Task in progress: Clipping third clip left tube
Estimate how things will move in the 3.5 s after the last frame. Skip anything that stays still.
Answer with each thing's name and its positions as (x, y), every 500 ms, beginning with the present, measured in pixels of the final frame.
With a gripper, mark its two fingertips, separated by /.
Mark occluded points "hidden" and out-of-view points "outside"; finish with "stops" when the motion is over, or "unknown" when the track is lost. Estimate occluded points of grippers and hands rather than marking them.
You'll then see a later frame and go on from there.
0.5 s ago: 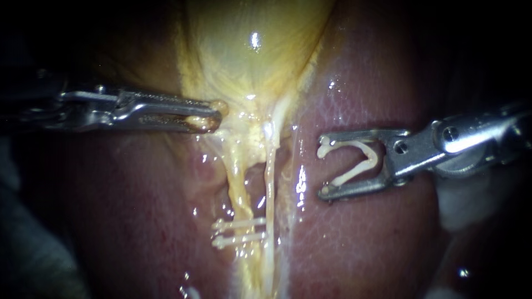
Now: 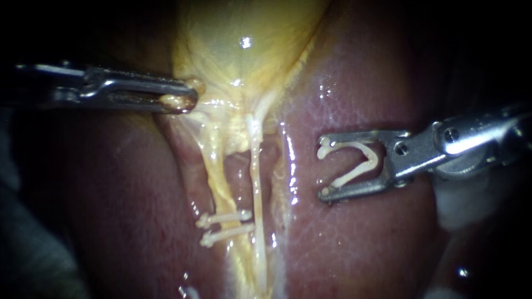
white surgical clip: (349, 162) (304, 172) (258, 181) (256, 177) (232, 185) (216, 183) (211, 171) (208, 164)
right gripper: (321, 140)/(319, 197) (276, 154)/(274, 205) (231, 167)/(229, 213) (230, 164)/(230, 204) (207, 173)/(208, 209) (189, 174)/(191, 202) (182, 165)/(183, 184) (177, 160)/(179, 174)

